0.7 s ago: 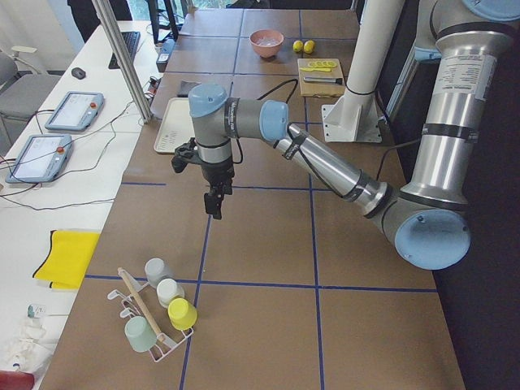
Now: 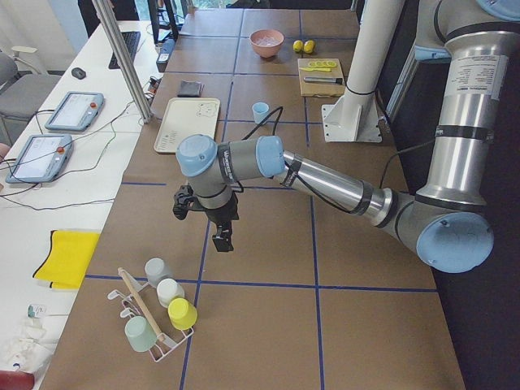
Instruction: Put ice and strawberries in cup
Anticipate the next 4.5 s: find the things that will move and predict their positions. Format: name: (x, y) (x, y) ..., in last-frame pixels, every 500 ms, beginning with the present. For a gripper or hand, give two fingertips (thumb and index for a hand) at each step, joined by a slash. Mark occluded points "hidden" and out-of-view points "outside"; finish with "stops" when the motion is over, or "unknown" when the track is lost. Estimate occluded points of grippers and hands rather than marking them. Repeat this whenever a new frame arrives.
human hand on the left: outside outside (81, 12)/(81, 18) (80, 25)/(81, 32) (70, 23)/(71, 30) (66, 24)/(66, 31) (63, 34)/(62, 41) (60, 46)/(59, 54) (58, 56)/(56, 63) outside
human hand on the right: outside outside outside (123, 5)/(124, 8) outside (113, 8)/(115, 12) (102, 15)/(104, 19) (87, 23)/(91, 28) (76, 30)/(80, 35) outside
robot's left gripper: (234, 252)/(239, 223) (239, 255)/(243, 226) (243, 255)/(248, 227) (265, 261)/(269, 233) (261, 259)/(267, 231) (245, 266)/(250, 237) (238, 262)/(244, 234) (239, 264)/(245, 236) (241, 265)/(246, 236) (244, 265)/(249, 236)

